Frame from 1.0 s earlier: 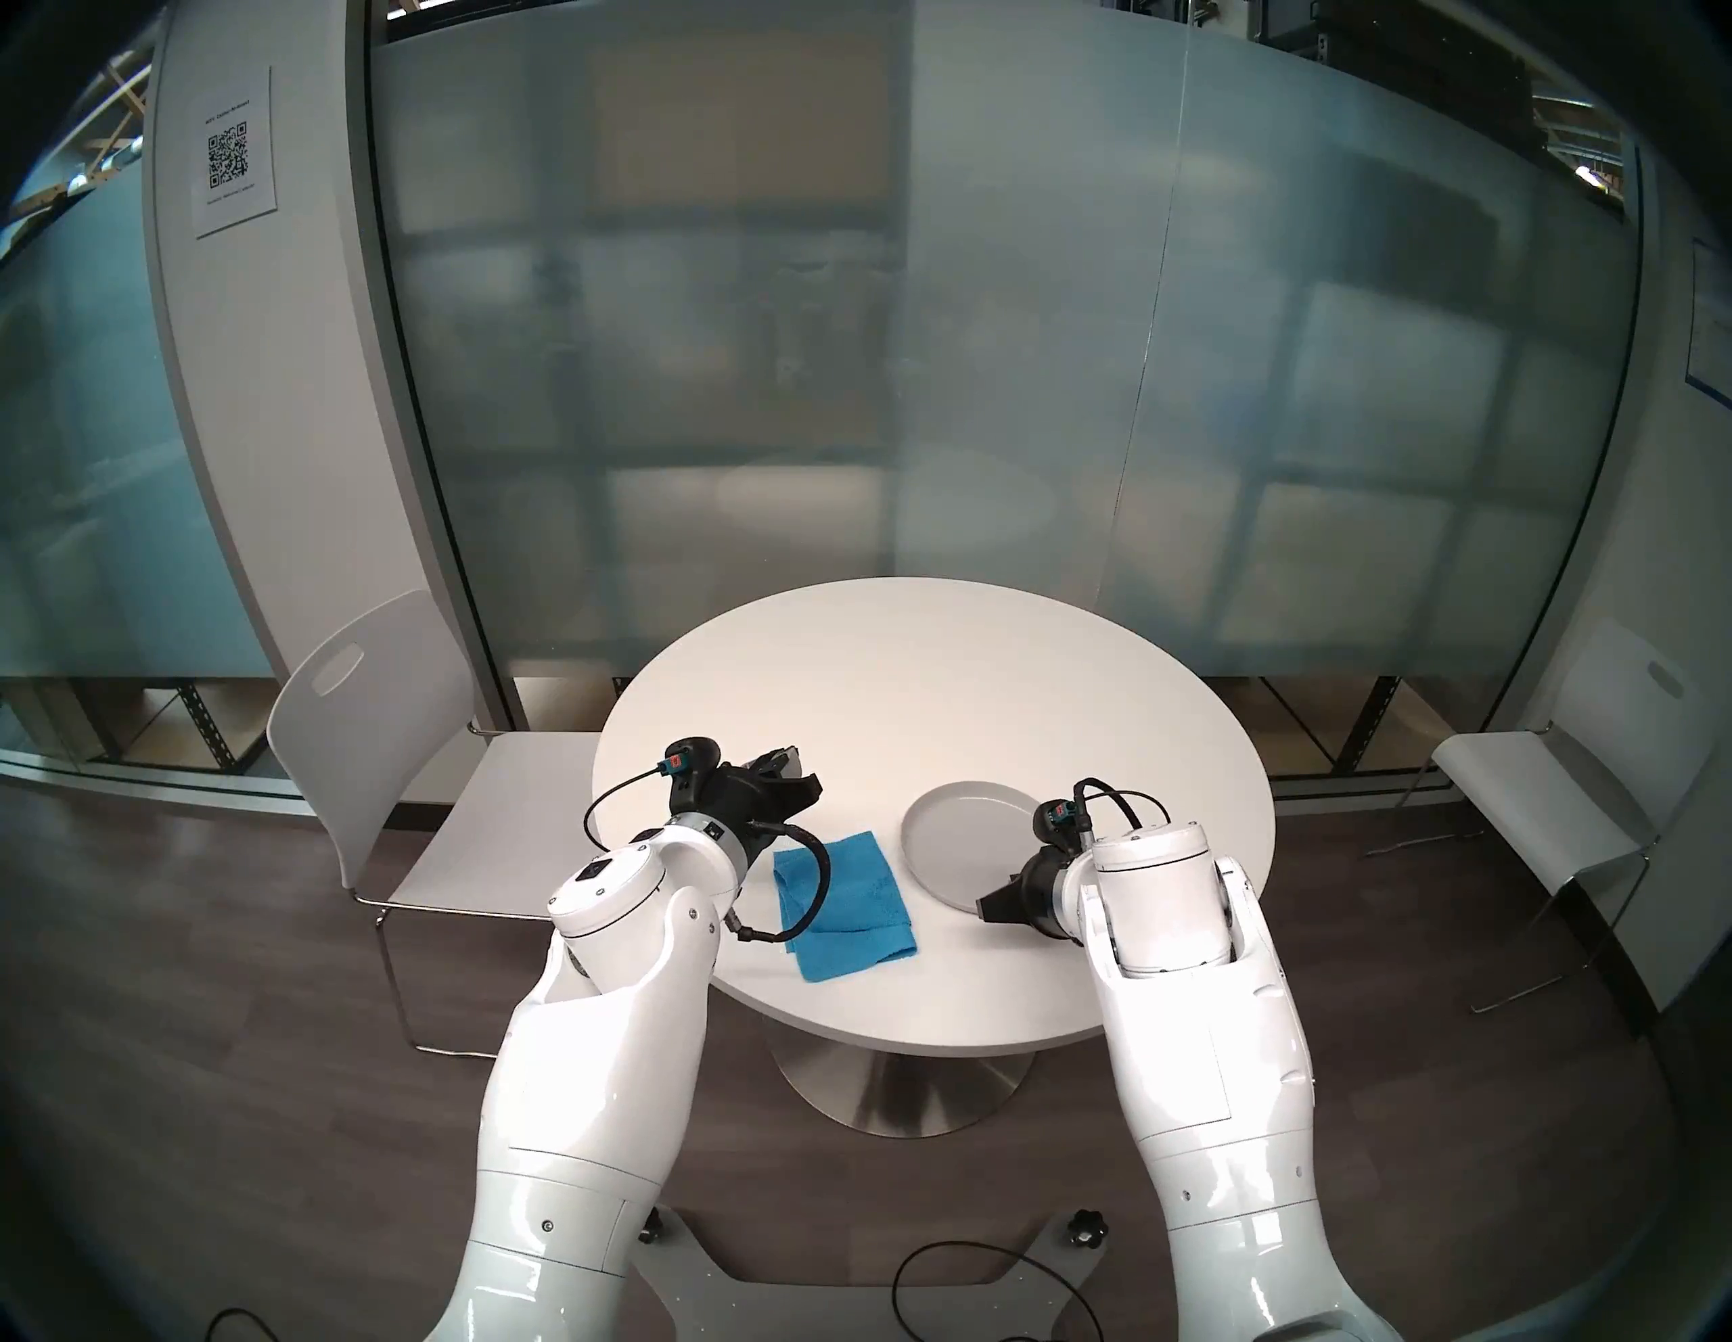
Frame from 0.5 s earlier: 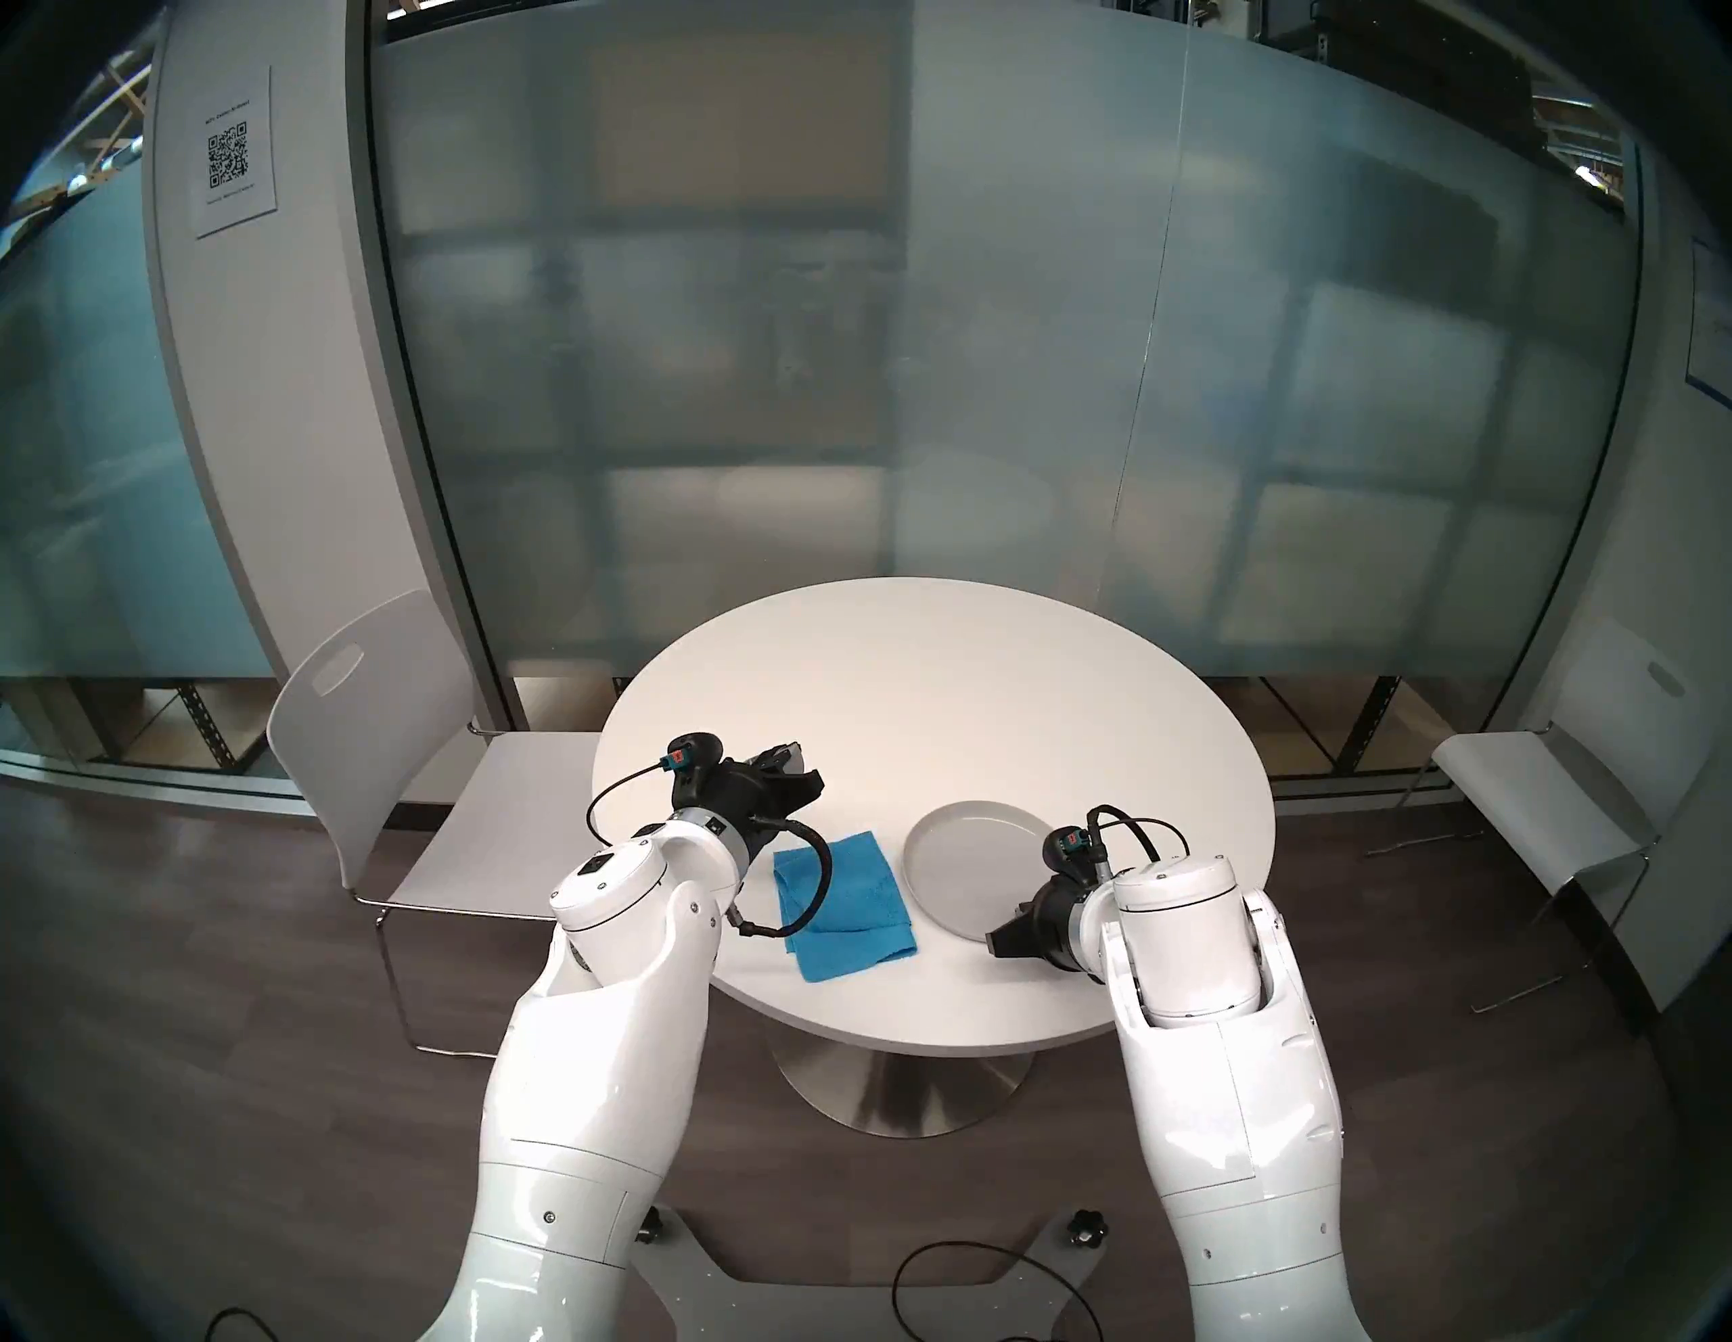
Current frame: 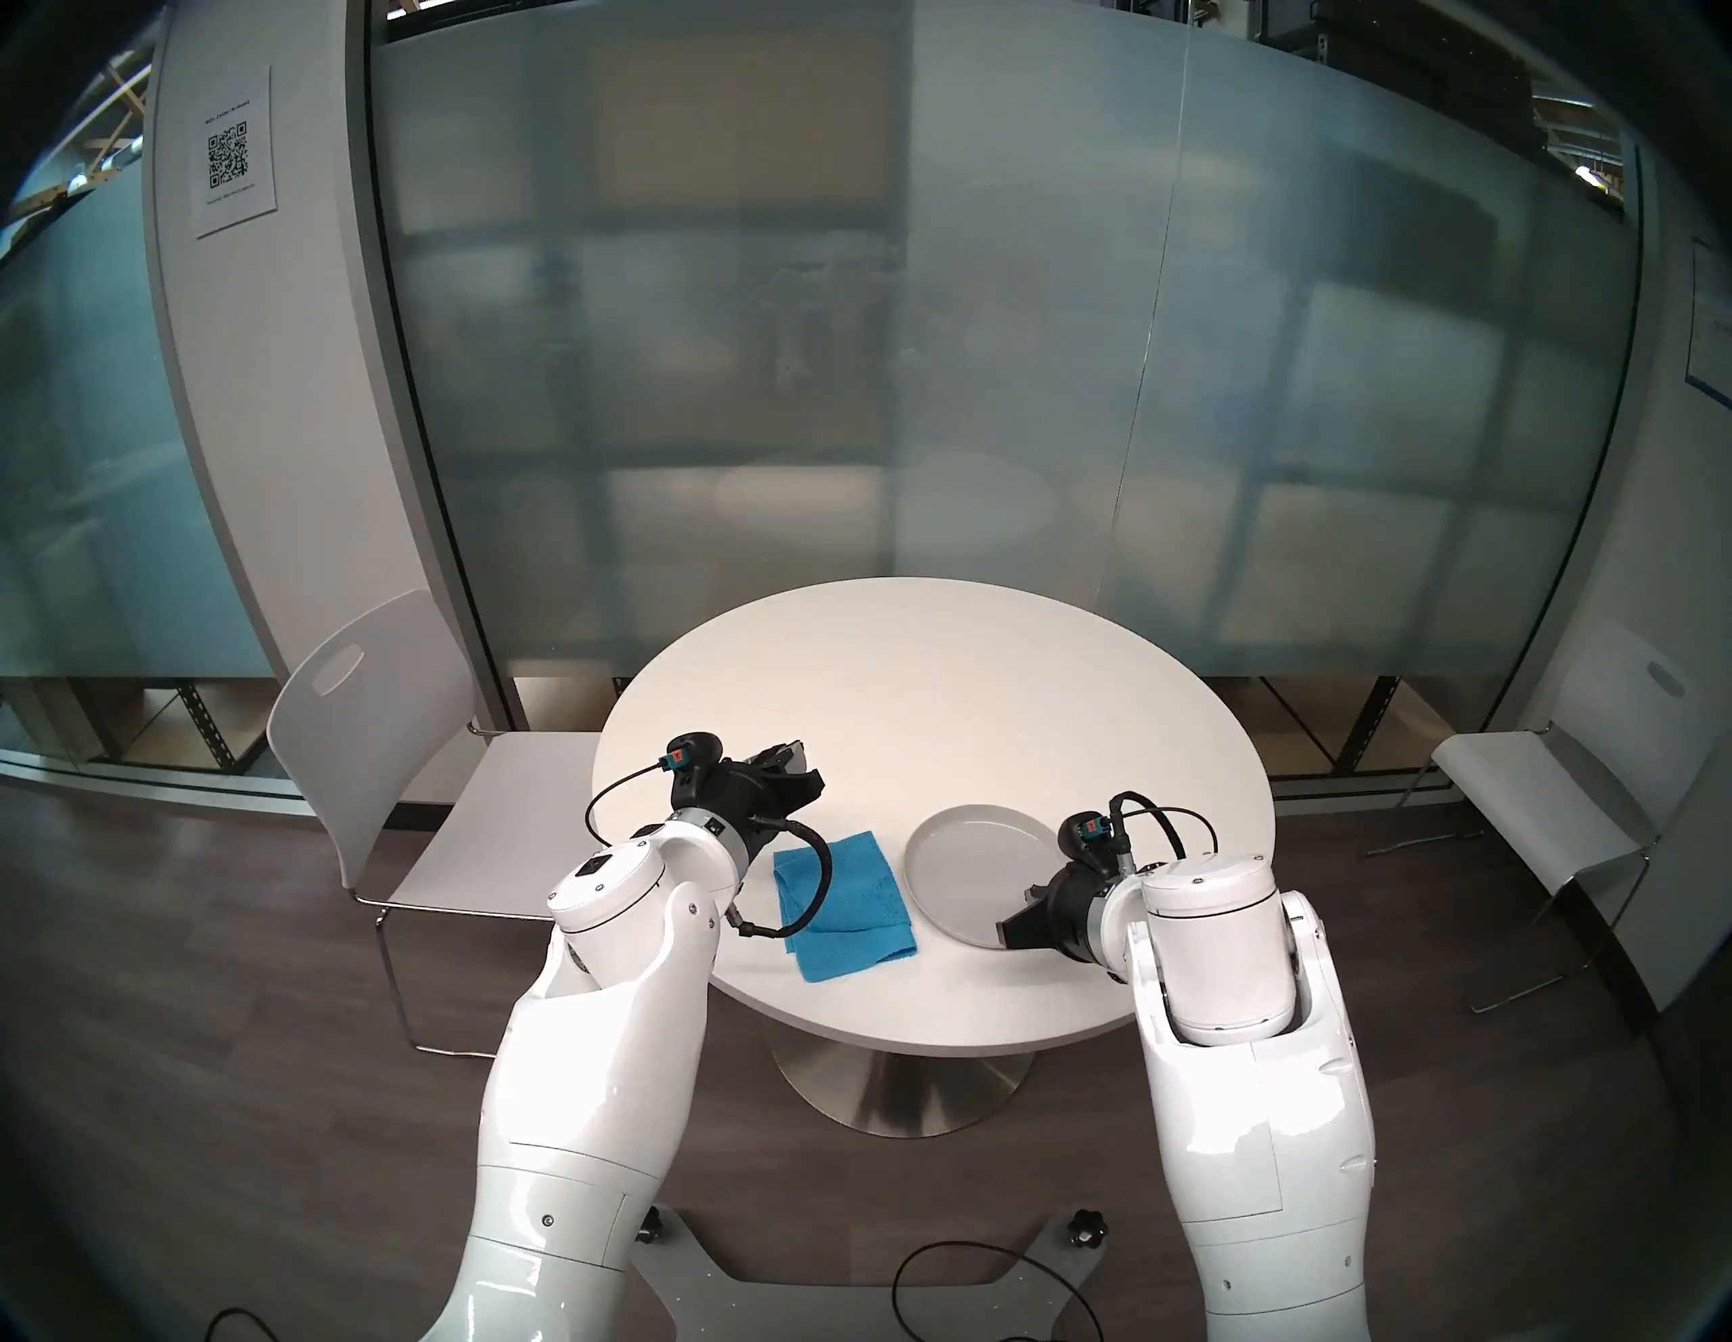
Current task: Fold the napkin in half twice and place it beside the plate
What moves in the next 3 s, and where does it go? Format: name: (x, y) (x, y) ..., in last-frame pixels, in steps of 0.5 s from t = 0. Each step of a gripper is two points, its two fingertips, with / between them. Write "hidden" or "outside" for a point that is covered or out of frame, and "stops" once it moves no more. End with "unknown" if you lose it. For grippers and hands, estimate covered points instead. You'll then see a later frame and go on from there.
robot's left gripper: (780, 745)/(805, 737) (793, 748)/(818, 741) (812, 736)/(839, 731) (818, 727)/(846, 724) (817, 727)/(852, 725) (816, 729)/(857, 726) (803, 732)/(876, 727)
robot's right gripper: (1029, 905)/(1025, 906) (1083, 821)/(1079, 822) (1163, 808)/(1159, 808) (1215, 842)/(1209, 841) (1199, 870)/(1190, 868) (1189, 852)/(1179, 850) (1223, 855)/(1147, 839)

